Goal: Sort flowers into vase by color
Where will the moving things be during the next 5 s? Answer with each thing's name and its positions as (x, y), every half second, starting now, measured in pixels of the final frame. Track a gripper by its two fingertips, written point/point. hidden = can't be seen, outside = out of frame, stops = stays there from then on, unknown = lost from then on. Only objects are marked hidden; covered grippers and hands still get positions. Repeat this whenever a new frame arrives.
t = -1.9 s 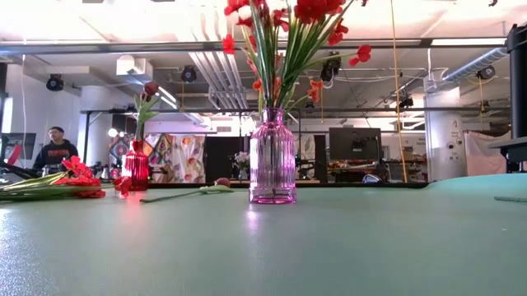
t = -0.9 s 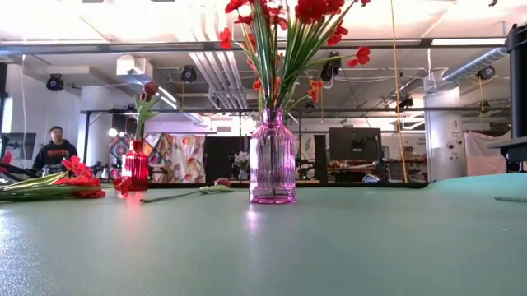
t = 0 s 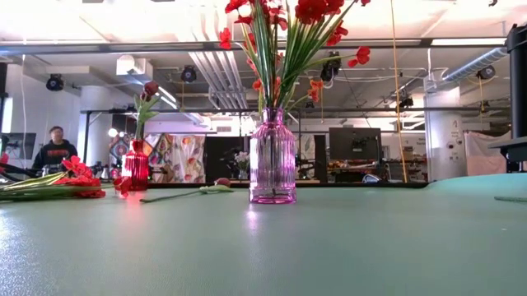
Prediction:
robot's left gripper: outside outside outside outside outside (150, 4)/outside (146, 4)/outside outside stops
robot's right gripper: outside outside outside outside (286, 31)/(286, 32) (274, 42)/(275, 43) (270, 60)/(270, 61) (269, 69)/(269, 70) stops

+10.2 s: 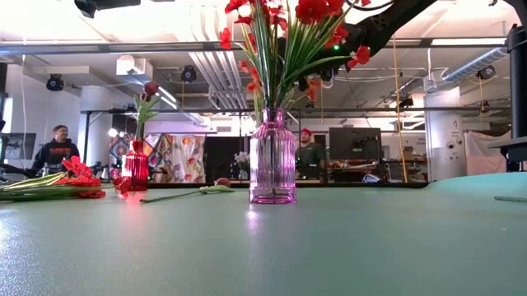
orange flower bunch: (276, 101) (280, 104) (281, 106) (283, 106) (284, 107) (286, 107) (286, 106) stops
robot's left gripper: (141, 1)/outside (141, 1)/outside (141, 1)/outside (142, 2)/outside (146, 5)/outside (156, 12)/(157, 6) (167, 17)/(170, 10) (169, 10)/(172, 2) (186, 21)/(189, 16) stops
robot's right gripper: (263, 73)/(268, 79) (262, 74)/(271, 83) (262, 73)/(273, 85) (269, 70)/(280, 82) (274, 57)/(284, 71) (279, 28)/(288, 44) (274, 35)/(283, 51) (260, 47)/(268, 63) (258, 35)/(267, 54) (254, 42)/(263, 61) (246, 44)/(254, 48)

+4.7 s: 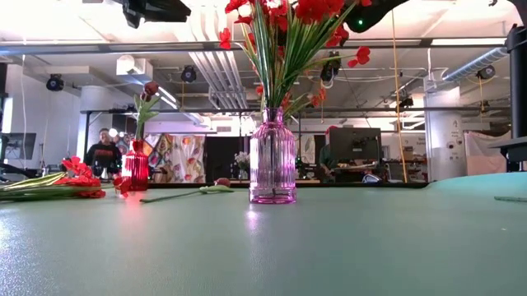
robot's left gripper: (187, 18)/(190, 13) (189, 22)/(193, 17) (189, 22)/(193, 18) (190, 28)/(193, 24) (187, 40)/(190, 35) (184, 58)/(188, 53) (184, 83)/(189, 78) (165, 100)/(171, 95) (167, 106)/(173, 106) (183, 129)/(192, 132) (192, 168)/(204, 173)
robot's right gripper: (251, 45)/(260, 56) (248, 47)/(260, 55) (247, 46)/(259, 51) (247, 28)/(260, 37) (255, 12)/(267, 25) (303, 23)/(320, 31) (328, 42)/(345, 44) (347, 45)/(363, 47) (348, 53)/(364, 56) (344, 54)/(360, 59) (336, 50)/(353, 56)

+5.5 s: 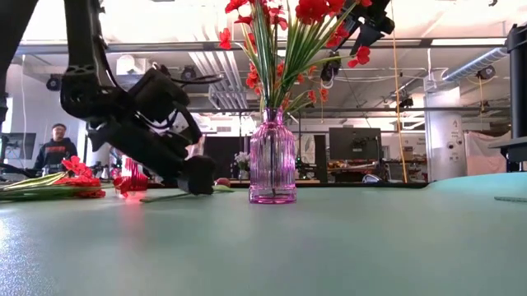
dark red tulip: (200, 191) (200, 191) (191, 160) (177, 109) (149, 44) (143, 9) (158, 7) (173, 12) (177, 11) (174, 10) (183, 17)
robot's left gripper: (201, 188)/(213, 192) (204, 194)/(206, 194) (206, 179)/(206, 179) (191, 121)/(191, 121) (191, 23)/(191, 23) outside outside outside outside outside outside
robot's right gripper: (337, 51)/(353, 56) (337, 51)/(353, 56) (337, 51)/(353, 57) (335, 51)/(351, 57) (320, 44)/(335, 49) outside outside outside outside outside outside

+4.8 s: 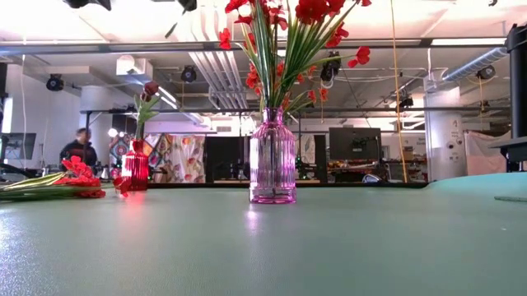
dark red tulip: (179, 16) (189, 18) (188, 21) (187, 23) (178, 29) (168, 35) (159, 41) (149, 58) (147, 67) (147, 67) (147, 76)
robot's left gripper: outside outside outside outside outside (181, 31)/(181, 31) (169, 43)/(169, 43) (152, 51)/(152, 51) (158, 64)/(158, 64) (154, 65)/(154, 65) (154, 75)/(154, 75)

